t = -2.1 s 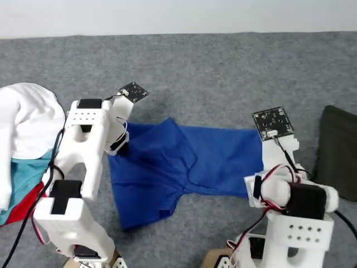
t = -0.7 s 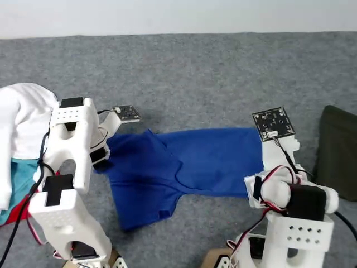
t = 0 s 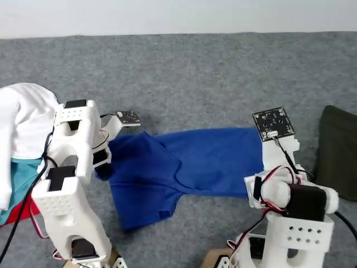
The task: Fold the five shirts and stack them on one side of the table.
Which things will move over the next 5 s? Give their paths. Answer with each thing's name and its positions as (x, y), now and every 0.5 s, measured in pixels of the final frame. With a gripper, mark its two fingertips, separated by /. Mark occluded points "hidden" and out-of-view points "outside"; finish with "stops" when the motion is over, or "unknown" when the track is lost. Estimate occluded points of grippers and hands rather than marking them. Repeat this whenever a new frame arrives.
left gripper: (100, 174)/(104, 176) (98, 154)/(101, 156) (91, 146)/(102, 148) (99, 137)/(110, 141) (107, 131)/(117, 135) (100, 130)/(110, 133) (111, 143)/(118, 146) (123, 165)/(128, 167) (121, 176)/(125, 178) (95, 168)/(100, 169) (56, 151)/(62, 151)
right gripper: (267, 164)/(272, 163) (267, 164)/(272, 163) (266, 164)/(271, 164) (264, 166)/(269, 166) (263, 167)/(268, 166) (263, 167)/(268, 166) (263, 167)/(268, 166) (263, 167)/(268, 166) (262, 167)/(267, 166) (244, 175)/(250, 169) (214, 187)/(222, 175)

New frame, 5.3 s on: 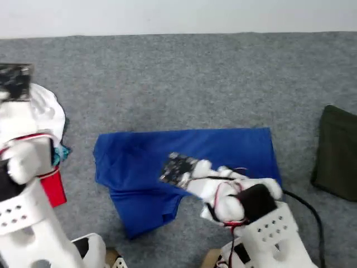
blue shirt: (180, 170) (180, 170) (180, 170) (180, 170) (180, 170) (186, 163) (185, 164) (184, 165) stops
left gripper: (32, 141)/(39, 141) outside outside outside outside outside outside (7, 169)/(13, 166) (11, 168)/(17, 165) (4, 178)/(9, 175) outside
right gripper: (196, 194)/(205, 178) (167, 206)/(170, 190) (155, 212)/(156, 199) (155, 209)/(155, 206) (156, 192)/(157, 188) (161, 165)/(163, 162) (158, 158)/(160, 155) (155, 169)/(157, 166) (164, 186)/(166, 182) (158, 210)/(161, 205) (145, 221)/(146, 211)

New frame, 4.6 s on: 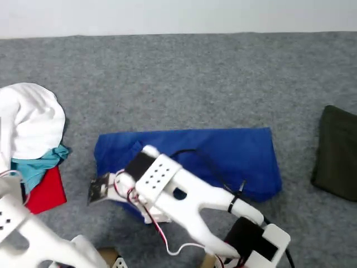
right gripper: (156, 215)/(159, 210) (142, 223)/(143, 211) (137, 226)/(137, 211) (137, 226)/(137, 210) (138, 226)/(135, 211) (139, 227)/(136, 212) (137, 227)/(134, 211) (136, 225)/(132, 208) (133, 219)/(129, 201) (137, 219)/(134, 207) (138, 219)/(136, 214)

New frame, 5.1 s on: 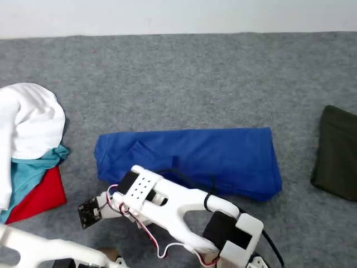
blue shirt: (183, 167) (185, 167) (189, 163) (191, 161) (193, 160) (193, 160) (193, 160) (193, 159) (192, 160) (191, 162) (187, 162)
right gripper: (138, 219)/(137, 216) (133, 214)/(133, 211) (138, 188)/(138, 184) (144, 169)/(145, 166) (150, 151)/(152, 148) (149, 142)/(153, 138) (140, 160)/(146, 150) (143, 150)/(148, 143) (144, 145)/(147, 141) (136, 166)/(138, 163) (130, 168)/(133, 165)

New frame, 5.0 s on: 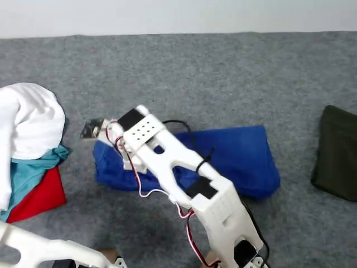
blue shirt: (187, 162) (187, 162) (187, 163) (187, 162) (187, 162) (187, 162) (187, 162) (187, 162) (187, 162) (186, 162) (177, 162)
right gripper: (130, 168)/(133, 165) (156, 174)/(159, 170) (164, 176)/(167, 173) (155, 168)/(158, 165) (157, 152)/(162, 149) (199, 139)/(208, 137) (255, 148)/(270, 149) (262, 166)/(277, 167) (263, 171)/(272, 172) (258, 173)/(263, 174) (227, 162)/(232, 161)

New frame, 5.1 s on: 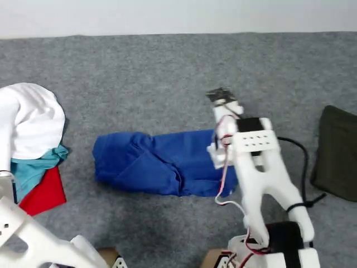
blue shirt: (175, 162) (160, 161) (145, 160) (141, 161) stops
right gripper: (221, 159)/(225, 158) (166, 162)/(170, 159) (111, 165)/(115, 160) (107, 155)/(112, 149) (116, 142)/(123, 134) (122, 131)/(131, 123) (120, 131)/(128, 124) (118, 132)/(124, 125) (116, 131)/(120, 126) (111, 123)/(114, 120) (109, 118)/(112, 116)

